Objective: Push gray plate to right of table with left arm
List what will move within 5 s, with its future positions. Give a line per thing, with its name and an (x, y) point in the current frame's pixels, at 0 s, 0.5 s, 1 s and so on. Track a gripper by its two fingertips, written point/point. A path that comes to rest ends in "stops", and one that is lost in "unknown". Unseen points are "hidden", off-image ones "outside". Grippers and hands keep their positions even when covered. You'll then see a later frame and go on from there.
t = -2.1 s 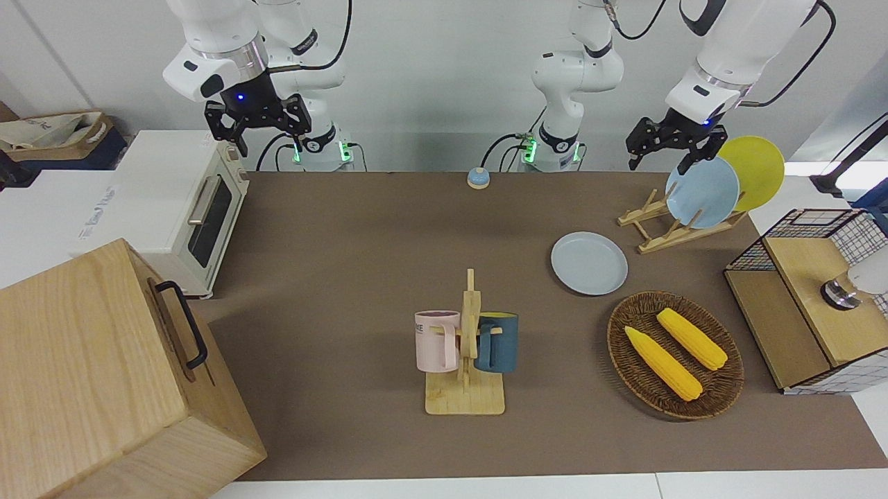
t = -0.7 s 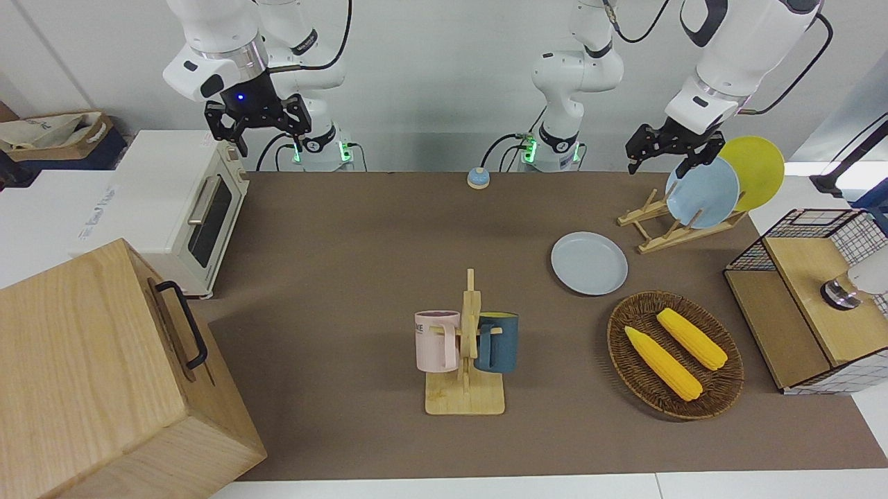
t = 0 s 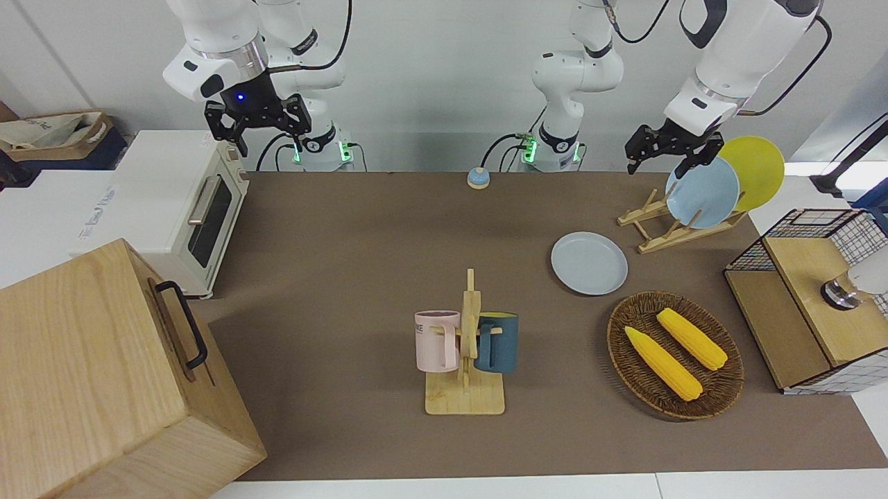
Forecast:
robot's left gripper: (632, 171)/(676, 175) (633, 171)/(676, 174) (632, 173)/(675, 176) (631, 185)/(672, 187) (625, 203)/(664, 205) (622, 220)/(660, 220) (620, 233)/(656, 232) (618, 242)/(652, 241) (617, 249)/(650, 248) (612, 254)/(645, 253) (608, 257)/(639, 257)

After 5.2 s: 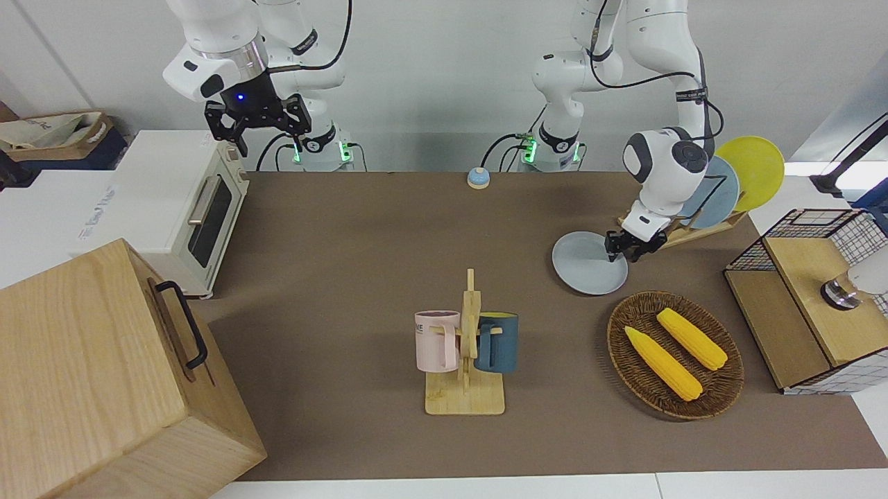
gray plate: (590, 262) (591, 261) (588, 261) (558, 262) (527, 263) (495, 263) (457, 257) (432, 254) (415, 254) stops
robot's left gripper: (611, 259)/(634, 259) (620, 260)/(623, 260) (619, 260)/(621, 260) (585, 261)/(587, 261) (558, 259)/(559, 259) (526, 256)/(527, 256) (488, 250)/(489, 249) (462, 246)/(463, 245) (445, 244)/(447, 244) (437, 244)/(458, 238) (443, 245)/(476, 234)

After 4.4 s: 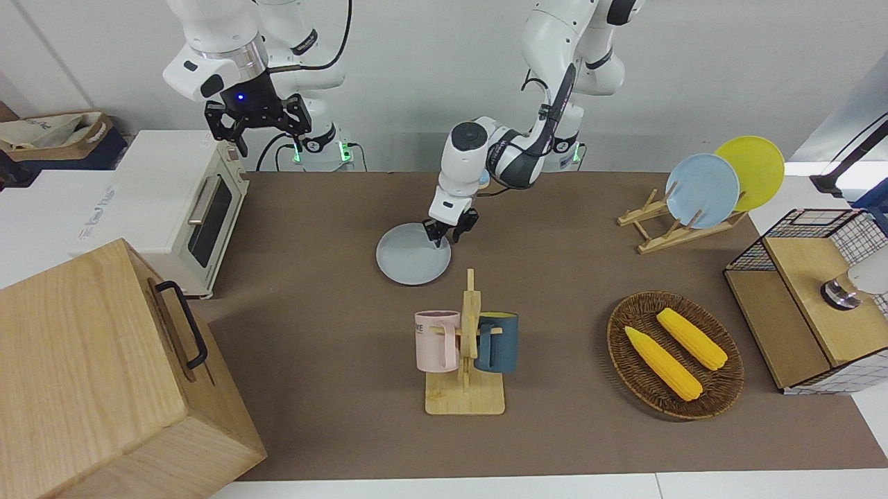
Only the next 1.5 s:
robot's left gripper: (438, 245)/(455, 240) (439, 243)/(472, 232) (472, 248)/(508, 238) (535, 229)/(577, 222)

